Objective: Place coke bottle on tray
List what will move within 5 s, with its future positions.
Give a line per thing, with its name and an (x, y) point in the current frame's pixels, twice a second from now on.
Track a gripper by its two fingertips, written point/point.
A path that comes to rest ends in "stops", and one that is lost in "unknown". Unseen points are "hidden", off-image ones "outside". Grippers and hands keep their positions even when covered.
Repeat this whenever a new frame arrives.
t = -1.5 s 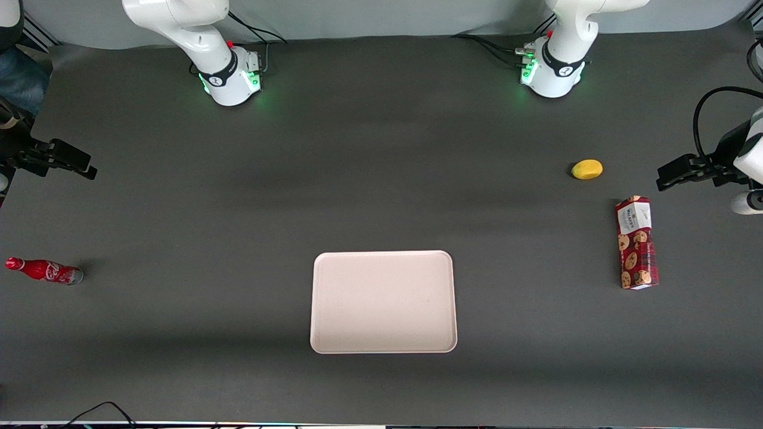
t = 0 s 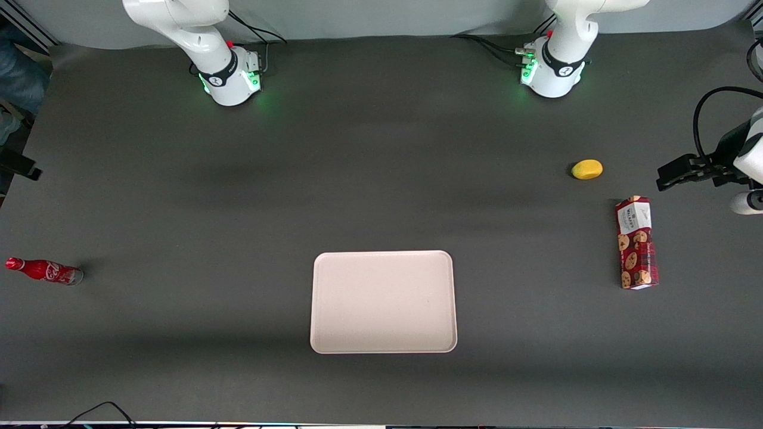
red coke bottle: (48, 272) (48, 272) (48, 272) (48, 272) (48, 272) (48, 272) (48, 272) (49, 273) (53, 276) (10, 257) (6, 209)
gripper: outside/(41, 177) outside outside outside outside/(12, 257) outside/(19, 266) (8, 256)/(29, 271) (19, 263)/(32, 273) (25, 269)/(32, 274) outside outside

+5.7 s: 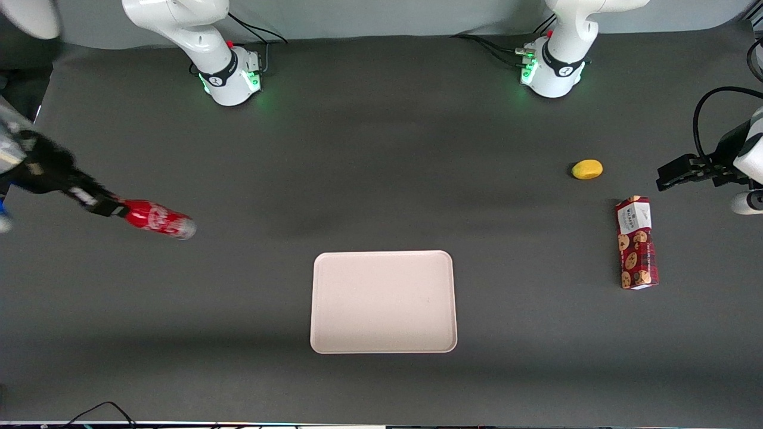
red coke bottle: (151, 217) (255, 237) (300, 280) (326, 295) (324, 300) stops
gripper: (117, 205)/(126, 213) (237, 222)/(244, 233) (280, 263)/(285, 274) (311, 280)/(316, 291) (311, 287)/(316, 297) (309, 283)/(318, 303) (302, 281)/(313, 307) (247, 252)/(267, 287) (145, 241)/(184, 263) (80, 207)/(118, 218) (89, 170)/(127, 178)

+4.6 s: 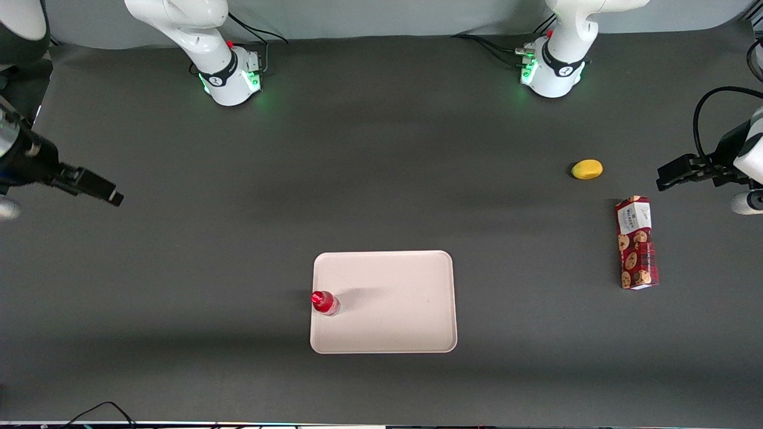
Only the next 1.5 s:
gripper: (81, 195)/(119, 205) (89, 171)/(127, 179) (92, 184)/(129, 192) unknown

